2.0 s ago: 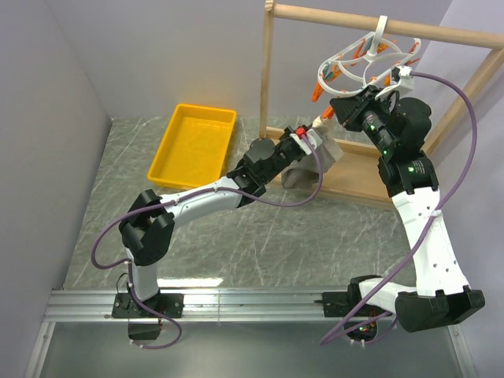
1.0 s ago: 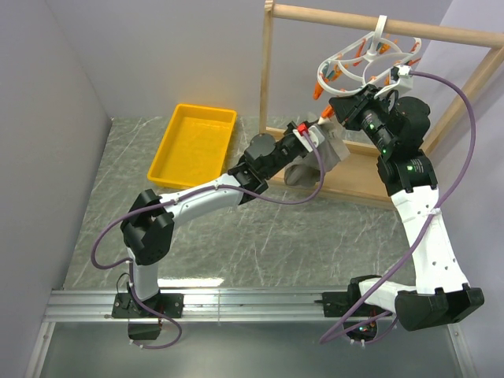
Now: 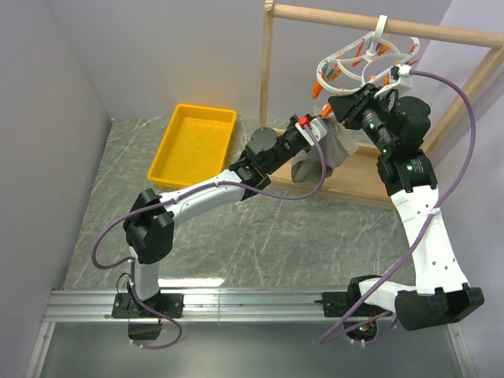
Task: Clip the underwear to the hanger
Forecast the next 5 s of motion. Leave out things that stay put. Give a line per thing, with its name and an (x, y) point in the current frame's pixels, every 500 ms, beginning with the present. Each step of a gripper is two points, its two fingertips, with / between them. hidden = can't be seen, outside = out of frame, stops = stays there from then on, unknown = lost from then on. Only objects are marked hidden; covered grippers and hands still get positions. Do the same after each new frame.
grey underwear: (322, 148) (323, 147) (319, 150) (324, 153) (323, 146) (320, 150) (314, 132) (310, 138) (316, 135) (312, 139) (304, 142)
white clip hanger with orange and teal pegs: (367, 65) (364, 64) (365, 63) (373, 61) (376, 60) (376, 59) (378, 57) (377, 57) (376, 59) (373, 60) (372, 61)
robot's left gripper: (327, 115)/(327, 115) (330, 114)/(330, 114) (326, 109)/(329, 113) (304, 110)/(315, 121) (316, 102)/(323, 109) (335, 106)/(339, 109) (317, 81)/(323, 84) (308, 76)/(315, 78) (310, 77)/(316, 80) (308, 97)/(313, 102) (328, 99)/(335, 108)
robot's right gripper: (330, 99)/(334, 99) (323, 102)/(333, 104) (319, 109)/(335, 111) (330, 115)/(350, 116) (358, 100)/(380, 105) (387, 97)/(403, 104) (380, 91)/(395, 95) (361, 85)/(371, 86) (355, 80)/(361, 80) (351, 80)/(351, 80) (346, 80)/(346, 80)

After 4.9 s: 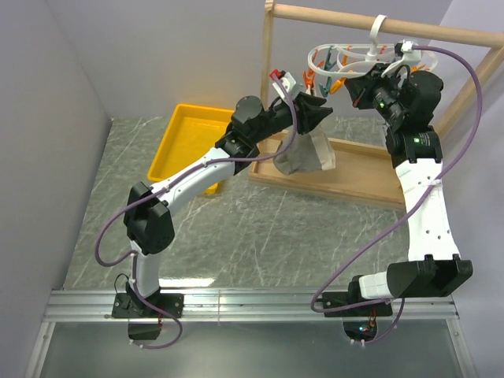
robot's left gripper: (325, 101)/(331, 109) (332, 89)/(342, 99) (337, 89)/(343, 97) (342, 90)/(345, 93) (343, 91)/(346, 94) (344, 91)/(346, 95) (344, 91)/(346, 94) (344, 91)/(346, 95) (343, 91)/(346, 94) (343, 92)/(346, 95) (328, 105)/(334, 116)
robot's right gripper: (346, 81)/(346, 81) (349, 82)/(349, 82) (350, 82)/(350, 82) (345, 85)/(355, 84) (338, 89)/(356, 88) (338, 83)/(351, 83) (344, 81)/(346, 81) (345, 80)/(346, 80) (337, 82)/(347, 81) (337, 83)/(341, 83) (338, 83)/(342, 83)

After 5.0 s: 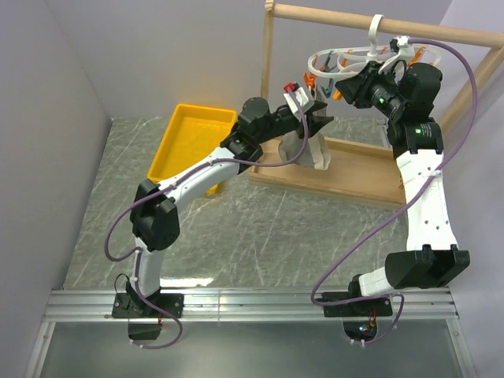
grey underwear: (306, 136) (303, 130) (305, 124) (305, 122) (304, 122) (302, 123) (306, 123) (304, 125) (304, 121) (304, 118) (304, 116)
robot's left gripper: (327, 106)/(333, 118) (326, 132)/(323, 154) (324, 143)/(314, 163) (318, 146)/(306, 163) (308, 151)/(308, 151) (305, 129)/(305, 129) (314, 111)/(310, 142) (321, 133)/(304, 157) (316, 132)/(296, 150) (307, 133)/(298, 141) (303, 137)/(303, 137)

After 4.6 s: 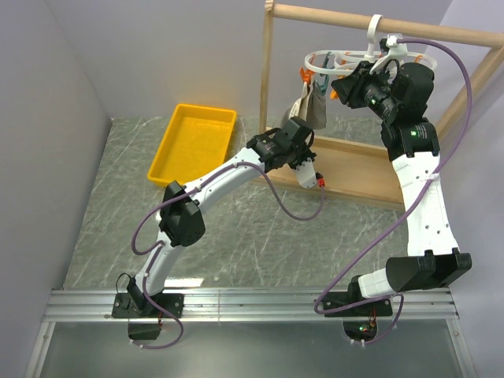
grey underwear: (304, 117) (304, 116) (307, 115) (315, 116) (312, 117) (310, 116) (310, 117) (309, 118) (308, 120) (306, 122) (304, 122)
white clip hanger with orange and teal pegs: (369, 62) (368, 63) (366, 63) (364, 63) (363, 63) (361, 62) (358, 62) (355, 61) stops
robot's left gripper: (300, 140)/(300, 140) (302, 127)/(302, 127) (307, 102)/(307, 102) (313, 97)/(313, 97) (315, 93)/(315, 93) (316, 96)/(316, 96) (318, 96)/(318, 96) (318, 99)/(318, 99) (318, 100)/(318, 100) (316, 97)/(316, 97) (312, 93)/(312, 93)
robot's right gripper: (333, 82)/(338, 82) (333, 82)/(338, 81) (331, 81)/(336, 81) (329, 80)/(333, 80) (327, 81)/(331, 80) (326, 80)/(330, 80) (324, 81)/(328, 81) (322, 82)/(326, 82) (321, 84)/(324, 83) stops

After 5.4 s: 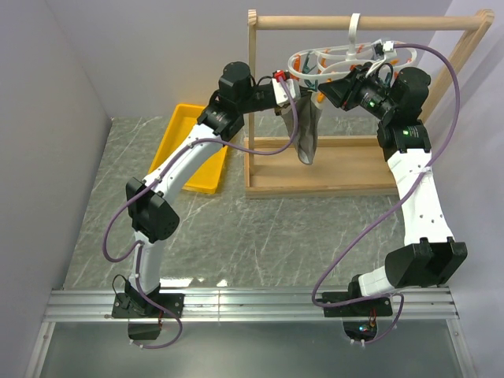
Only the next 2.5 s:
robot's left gripper: (312, 92)/(312, 92) (312, 91)/(312, 91) (312, 90)/(312, 90) (309, 95)/(310, 103) (297, 113)/(299, 134) (268, 125)/(277, 155)
robot's right gripper: (319, 86)/(323, 85) (318, 86)/(323, 85) (314, 89)/(321, 87) (311, 93)/(323, 89) (317, 101)/(334, 96) (326, 118)/(347, 113)

